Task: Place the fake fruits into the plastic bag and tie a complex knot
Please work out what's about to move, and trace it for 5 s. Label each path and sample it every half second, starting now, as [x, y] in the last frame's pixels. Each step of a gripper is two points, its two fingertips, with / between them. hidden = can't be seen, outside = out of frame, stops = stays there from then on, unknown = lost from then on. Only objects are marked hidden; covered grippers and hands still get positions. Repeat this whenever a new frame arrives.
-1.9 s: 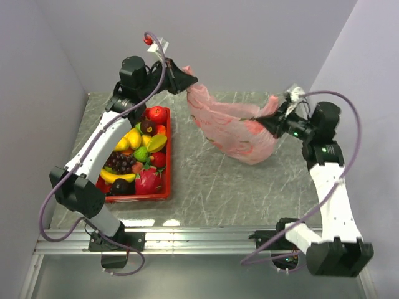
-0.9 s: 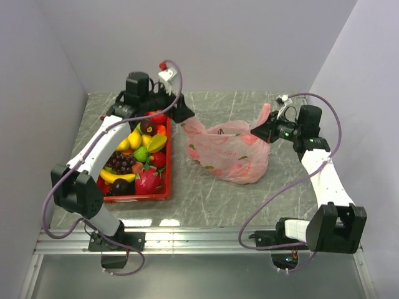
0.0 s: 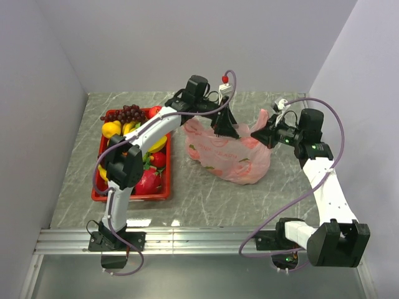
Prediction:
pink plastic bag: [228, 152] [227, 156] [225, 160] [226, 158] [228, 156] stops
robot's left gripper: [238, 128]/[239, 137] [242, 138]/[243, 146] [232, 158]/[232, 158] [236, 153]/[236, 153] [240, 149]/[240, 149] [236, 148]/[242, 154] [193, 102]/[207, 113] [168, 137]/[173, 159] [178, 130]/[182, 152] [186, 137]/[186, 145] [191, 140]/[191, 140]
robot's right gripper: [251, 134]/[251, 134] [250, 133]/[250, 133] [245, 143]/[245, 143] [240, 134]/[240, 134] [233, 129]/[233, 129] [235, 130]/[236, 130] [236, 133]/[237, 133] [232, 135]/[242, 132] [235, 125]/[246, 119] [215, 129]/[222, 120] [202, 142]/[203, 142]

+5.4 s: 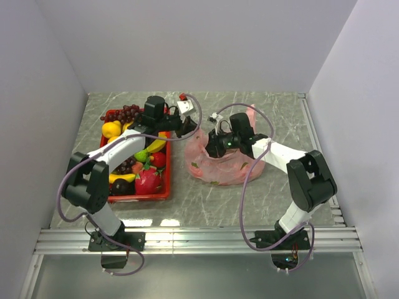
robot's left gripper: [199, 127]/[199, 127] [202, 127]/[202, 127] [202, 127]/[202, 127] [202, 114]/[206, 119] [184, 131]/[192, 140] [201, 139]/[208, 141] [211, 138]/[214, 139] [214, 141]/[214, 141] [210, 142]/[210, 142] stops
robot's right gripper: [201, 155]/[201, 154] [208, 135]/[216, 127] [197, 147]/[207, 137] [200, 152]/[200, 152] [201, 155]/[201, 155] [202, 154]/[202, 154] [203, 155]/[203, 155] [203, 157]/[206, 154] [229, 143]/[236, 135] [245, 140]/[256, 137] [242, 139]/[253, 137]

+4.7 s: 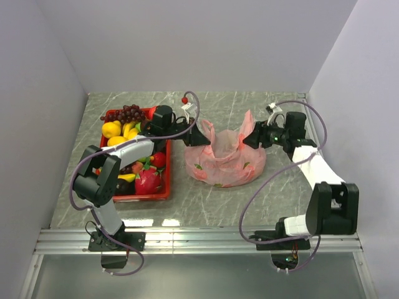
robot's left gripper: [210, 143]/[210, 143] [211, 144]/[211, 144] [212, 143]/[212, 143] [221, 147]/[221, 147] [222, 149]/[222, 149] [224, 148]/[224, 148] [225, 149]/[225, 150] [216, 143]/[218, 151] [218, 147]/[218, 147] [227, 147]/[227, 147] [216, 133]/[219, 141]
robot's right gripper: [243, 140]/[252, 138] [244, 137]/[256, 136] [244, 142]/[250, 142] [228, 147]/[228, 147] [226, 158]/[229, 150] [225, 154]/[226, 150] [225, 152]/[225, 152] [225, 152]/[225, 152] [225, 157]/[226, 153] [223, 160]/[225, 153] [223, 154]/[223, 154]

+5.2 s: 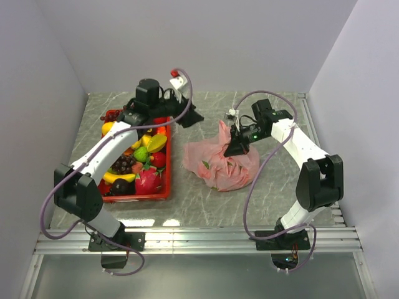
pink plastic bag: [222, 163] [221, 164] [220, 164] [219, 162] [219, 160] [226, 161] [231, 161] stops
robot's left gripper: [196, 109]/[204, 119] [209, 116]/[216, 119] [214, 123]/[220, 125] [211, 126]/[211, 126] [213, 147]/[213, 147] [222, 167]/[222, 167] [223, 151]/[223, 151] [209, 145]/[215, 149] [207, 119]/[213, 131] [220, 122]/[222, 134] [214, 139]/[214, 139]
robot's right gripper: [224, 155]/[224, 155] [223, 157]/[223, 157] [222, 157]/[222, 157] [221, 155]/[221, 155] [218, 152]/[218, 152] [222, 154]/[222, 154] [227, 152]/[227, 152] [230, 148]/[230, 148] stops

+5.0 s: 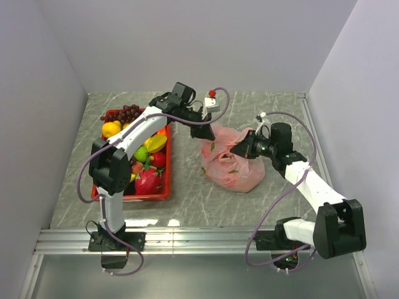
pink plastic bag: [232, 159] [231, 159] [231, 159] [231, 159] [233, 160] [238, 161] [241, 161] [242, 161] [241, 162] [238, 163] [235, 163]
robot's left gripper: [214, 139]/[214, 139] [208, 119]/[211, 130] [217, 128]/[218, 137] [213, 136]/[213, 136] [221, 162]/[221, 162] [236, 153]/[236, 153] [237, 152]/[237, 152] [237, 152]/[237, 152] [240, 155]/[240, 155] [244, 153]/[244, 153] [241, 159]/[241, 159]
robot's right gripper: [230, 150]/[230, 150] [230, 152]/[230, 152] [230, 153]/[230, 153] [231, 152]/[231, 152] [230, 148]/[230, 148] [228, 151]/[228, 151] [236, 154]/[248, 148] [256, 143]/[259, 143] [243, 157]/[251, 157] [229, 156]/[236, 158] [229, 153]/[236, 155]

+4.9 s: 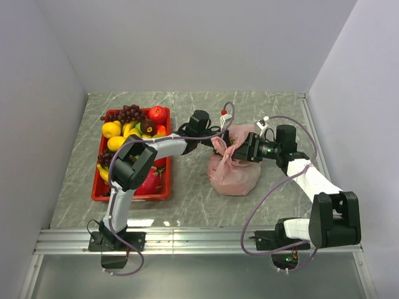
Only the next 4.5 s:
pink plastic bag: [235, 163] [235, 162] [235, 163] [236, 163] [235, 163] [237, 164] [239, 165] [241, 166] [245, 170] [245, 170]
robot's left gripper: [239, 160]/[239, 160] [244, 159]/[244, 159] [242, 161]/[242, 161] [242, 162]/[242, 162] [240, 154]/[240, 154] [242, 152]/[242, 152] [251, 160]/[251, 160] [255, 164]/[255, 164] [260, 168]/[260, 168] [259, 169]/[259, 169]
robot's right gripper: [230, 154]/[237, 156] [227, 151]/[234, 153] [238, 158]/[245, 158] [239, 150]/[240, 150] [233, 146]/[240, 147] [240, 152]/[245, 152] [238, 154]/[244, 155] [237, 157]/[244, 158] [244, 164]/[255, 163] [254, 162]/[261, 162]

